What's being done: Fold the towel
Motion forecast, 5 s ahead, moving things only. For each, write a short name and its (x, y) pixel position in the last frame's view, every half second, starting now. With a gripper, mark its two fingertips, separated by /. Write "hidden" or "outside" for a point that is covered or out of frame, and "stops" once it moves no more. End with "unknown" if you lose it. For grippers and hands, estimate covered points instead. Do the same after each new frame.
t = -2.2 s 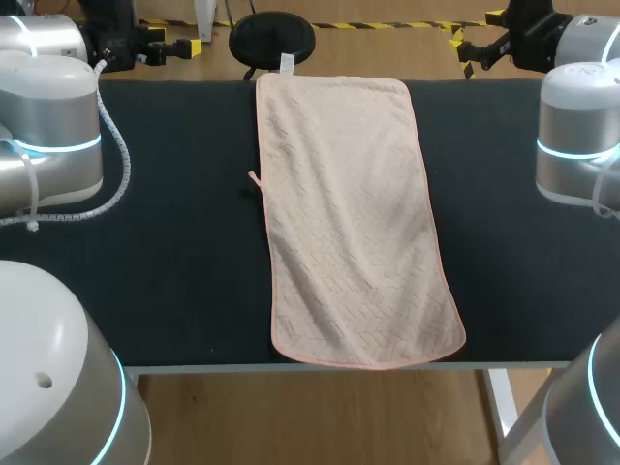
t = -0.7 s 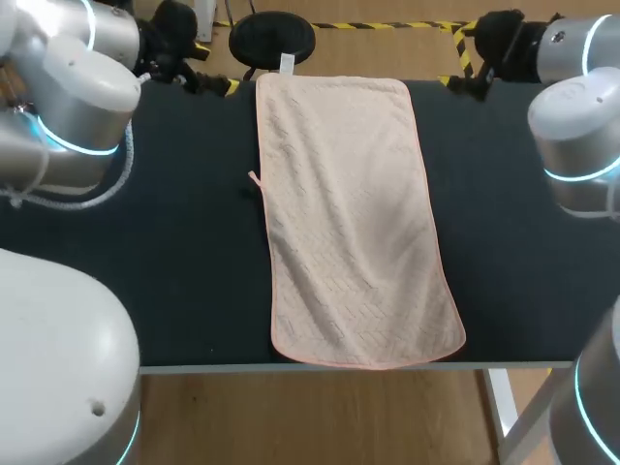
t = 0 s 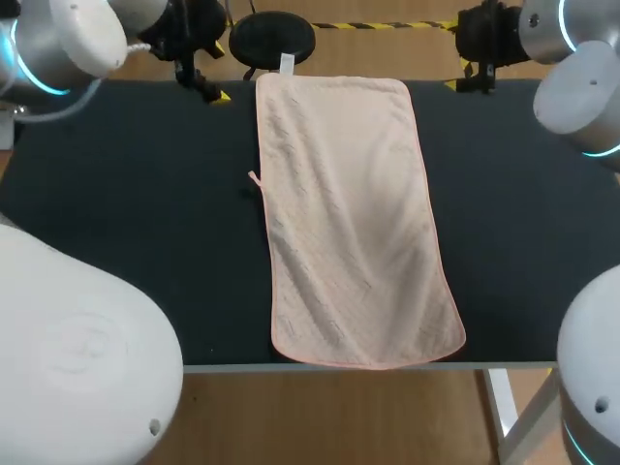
robot's left gripper: (224, 58)/(228, 98) (270, 66)/(272, 103) (282, 92)/(285, 129) (283, 123)/(283, 157) (276, 141)/(277, 174) (279, 148)/(280, 181) (282, 156)/(283, 188) (283, 167)/(284, 198) (281, 168)/(282, 198) (282, 176)/(283, 193) (281, 179)/(281, 180)
robot's right gripper: (446, 83)/(448, 35) (435, 96)/(439, 52) (424, 109)/(421, 69) (411, 143)/(406, 106) (407, 177)/(396, 144) (406, 182)/(400, 152) (408, 186)/(400, 158) (408, 188)/(400, 161) (405, 196)/(398, 170) (403, 193)/(398, 174) (404, 182)/(404, 182)

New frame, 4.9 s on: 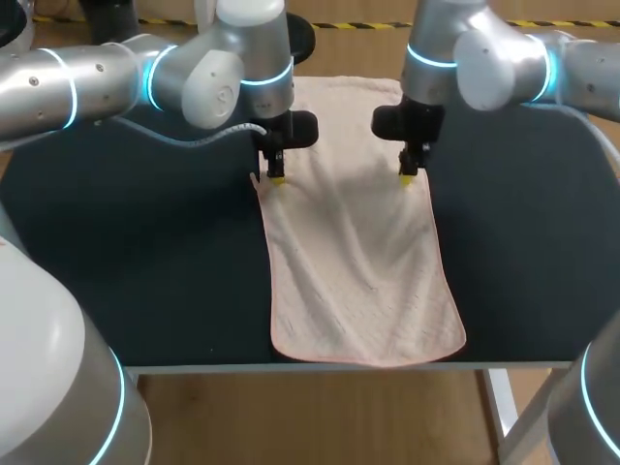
pink towel: (351, 225) (348, 208) (342, 167) (330, 85) (323, 27) (325, 82) (327, 138) (327, 149) (327, 161) (325, 170) (325, 174)
robot's left gripper: (281, 181)/(281, 182) (282, 163)/(282, 164) (264, 88)/(264, 89) outside outside (258, 33)/(258, 34) (254, 90)/(254, 90) (248, 134)/(248, 135) (258, 130)/(258, 130) (257, 124)/(257, 124) (260, 107)/(255, 127)
robot's right gripper: (403, 185)/(402, 181) (405, 165)/(405, 164) (393, 80)/(393, 79) outside outside (397, 26)/(397, 26) (397, 88)/(397, 87) (414, 127)/(414, 126) (403, 133)/(403, 133) (403, 128)/(403, 127) (391, 123)/(392, 97)

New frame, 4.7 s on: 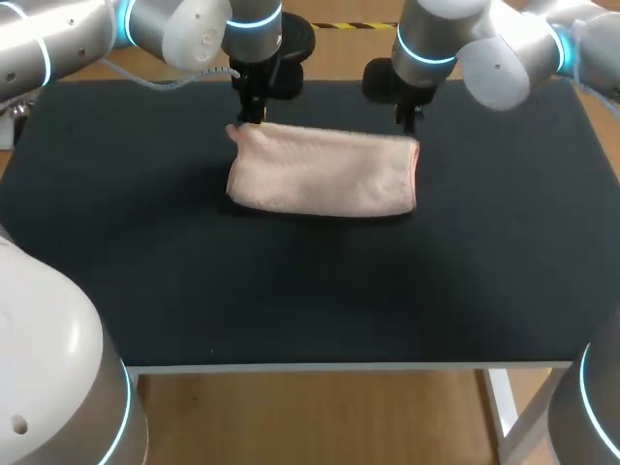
robot's left gripper: (261, 121)/(259, 127) (249, 98)/(244, 128) (220, 106)/(219, 135) (213, 105)/(208, 133) stops
robot's right gripper: (399, 125)/(399, 117) (388, 125)/(389, 87) (387, 135)/(388, 94) (388, 136)/(385, 94) (391, 135)/(387, 93) (404, 124)/(416, 90) (416, 123)/(440, 103) (415, 123)/(442, 121) (408, 165)/(431, 173) (401, 174)/(423, 188) (390, 174)/(411, 191)

